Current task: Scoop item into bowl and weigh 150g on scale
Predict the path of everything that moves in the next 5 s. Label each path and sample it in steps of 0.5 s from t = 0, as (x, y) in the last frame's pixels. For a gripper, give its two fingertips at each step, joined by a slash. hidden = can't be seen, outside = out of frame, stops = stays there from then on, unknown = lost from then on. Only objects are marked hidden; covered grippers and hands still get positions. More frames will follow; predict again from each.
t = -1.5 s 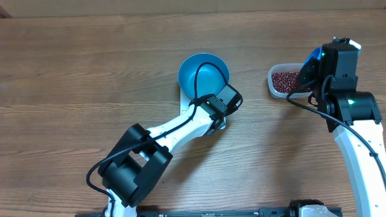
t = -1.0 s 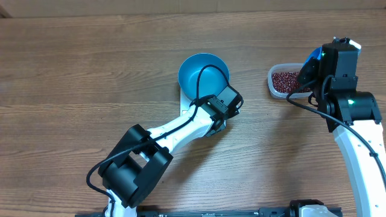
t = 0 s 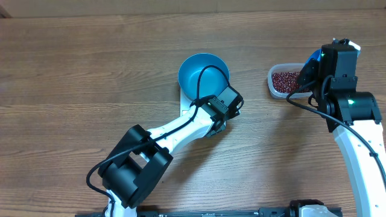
robot's left gripper: (207, 117)/(207, 117) (206, 116)/(206, 116) (208, 118)/(208, 118) (207, 115)/(208, 116) (211, 115)/(211, 115) (211, 116)/(211, 116) (207, 116)/(207, 116) (207, 116)/(207, 116) (206, 117)/(207, 117) (210, 118)/(210, 118) (212, 96)/(212, 96)

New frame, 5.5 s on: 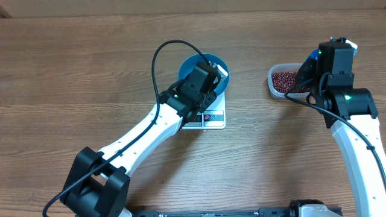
robot's left gripper: (201, 86)/(202, 86) (199, 90)/(199, 90) (194, 94)/(195, 94) (192, 95)/(192, 95) (190, 93)/(190, 93) (196, 79)/(196, 79) (185, 76)/(190, 80) (162, 76)/(192, 98) stops
robot's right gripper: (313, 69)/(313, 69) (313, 69)/(313, 69) (313, 69)/(313, 69) (313, 69)/(313, 69) (313, 69)/(313, 69) (313, 68)/(313, 68) (313, 68)/(313, 68) (313, 69)/(313, 69) (313, 69)/(313, 69) (307, 69)/(307, 69) (304, 76)/(304, 76)

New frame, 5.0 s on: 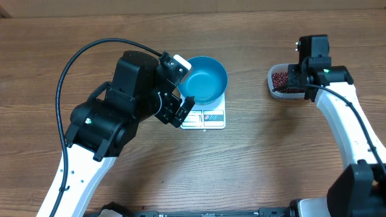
blue scoop: hidden hidden hidden (294, 78) (293, 79) (297, 80) (307, 79) (308, 74) (301, 66) (277, 59) (243, 54)
robot's right gripper: (304, 76)/(304, 76) (298, 81)/(298, 81) (290, 85)/(290, 85) (289, 85)/(289, 85) (289, 87)/(289, 87) (297, 90)/(297, 90) (311, 88)/(311, 88) (313, 82)/(313, 82) (309, 76)/(309, 76) (283, 68)/(283, 68) (246, 63)/(246, 63)

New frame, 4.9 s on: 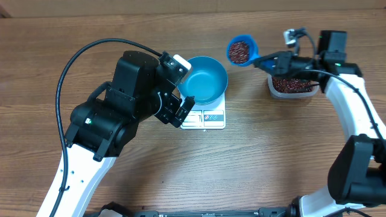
blue scoop: (247, 53) (227, 60) (208, 67) (206, 71) (202, 72) hidden hidden (203, 62) (207, 48) (253, 32) (295, 45)
robot's right gripper: (254, 63)/(254, 63) (223, 65)/(223, 65) (216, 72)/(216, 72) (210, 77)/(210, 77) (207, 81)/(207, 81) (207, 81)/(207, 81) (209, 79)/(209, 79) (209, 75)/(209, 75) (210, 63)/(210, 63) (249, 42)/(249, 42) (295, 60)/(295, 60)

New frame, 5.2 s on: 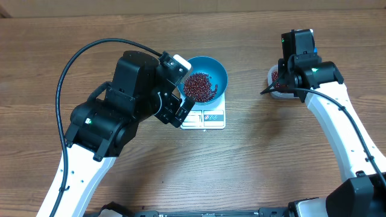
blue scoop: (306, 57) hidden hidden (299, 72) (299, 74) hidden (289, 78) (289, 79) (292, 81) (299, 80) (303, 77)
robot's right gripper: (299, 68)/(299, 68) (298, 76)/(298, 76) (292, 78)/(292, 78) (293, 83)/(293, 83) (292, 89)/(292, 89) (282, 89)/(282, 89) (284, 88)/(284, 88) (281, 91)/(281, 91) (290, 91)/(290, 91) (303, 90)/(303, 90) (309, 86)/(309, 86)

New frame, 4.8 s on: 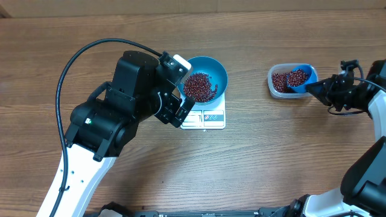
blue scoop: (303, 79) (303, 74) (290, 68) (265, 62) (232, 57) (211, 59) (200, 64) (204, 65) (207, 66) (211, 68) (212, 69)
robot's right gripper: (307, 88)/(307, 88) (308, 83)/(308, 83) (301, 77)/(301, 77) (272, 74)/(272, 74) (240, 65)/(240, 65) (220, 67)/(220, 67) (208, 71)/(208, 71) (211, 69)/(211, 69) (214, 74)/(214, 74) (218, 75)/(218, 75) (215, 79)/(215, 79)

